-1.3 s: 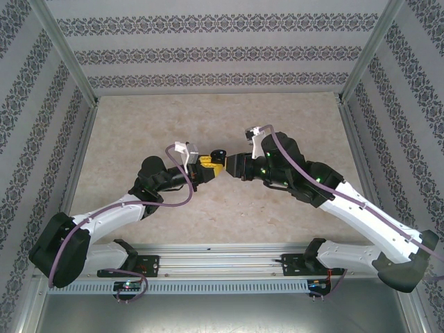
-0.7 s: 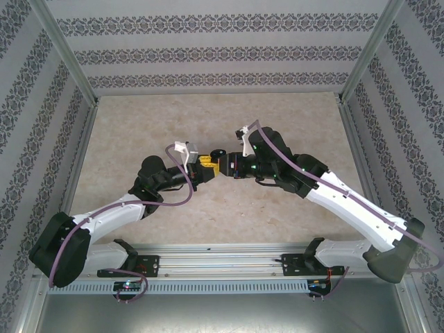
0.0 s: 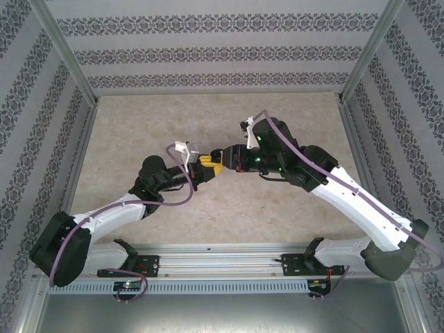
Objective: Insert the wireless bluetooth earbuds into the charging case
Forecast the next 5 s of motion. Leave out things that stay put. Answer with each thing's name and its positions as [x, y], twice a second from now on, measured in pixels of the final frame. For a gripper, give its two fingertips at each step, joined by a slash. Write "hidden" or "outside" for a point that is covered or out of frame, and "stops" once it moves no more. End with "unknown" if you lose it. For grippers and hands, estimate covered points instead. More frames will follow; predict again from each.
round black charging case: [218, 157] [219, 157] [219, 157] [219, 157] hidden hidden [222, 166] [222, 165] [221, 164] [230, 162] [243, 160]
robot's left gripper: [220, 161]/[221, 163] [221, 162]/[222, 164] [221, 161]/[222, 163] [221, 161]/[222, 163] [221, 161]/[222, 163] [221, 161]/[222, 164] [222, 167]/[222, 169] [224, 171]/[224, 173] [224, 169]/[224, 171] [217, 162]/[218, 163] [241, 163]/[243, 163]
robot's right gripper: [222, 157]/[229, 158] [223, 157]/[226, 157] [218, 158]/[223, 158] [216, 159]/[221, 159] [215, 158]/[220, 159] [210, 158]/[217, 158] [231, 143]/[237, 144] [225, 155]/[229, 157] [221, 157]/[225, 158] [254, 164]/[261, 165] [284, 179]/[295, 181]

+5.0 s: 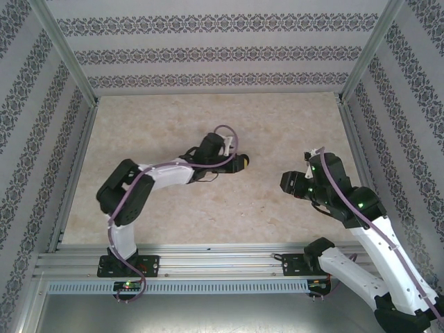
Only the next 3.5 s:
round black charging case: [243, 160] [285, 162] [286, 168] stops
robot's left gripper: [242, 163]/[244, 163] [283, 165]/[285, 165] [279, 169]/[288, 170] [237, 128]/[255, 131] [155, 142]/[180, 147] [125, 160]/[150, 161] [130, 162]/[154, 163] [133, 149]/[157, 151]
robot's right gripper: [284, 179]/[296, 182] [298, 184]/[315, 190] [295, 180]/[317, 186] [300, 163]/[327, 167] [295, 159]/[320, 163] [290, 152]/[314, 154] [289, 154]/[312, 156] [287, 151]/[311, 152]

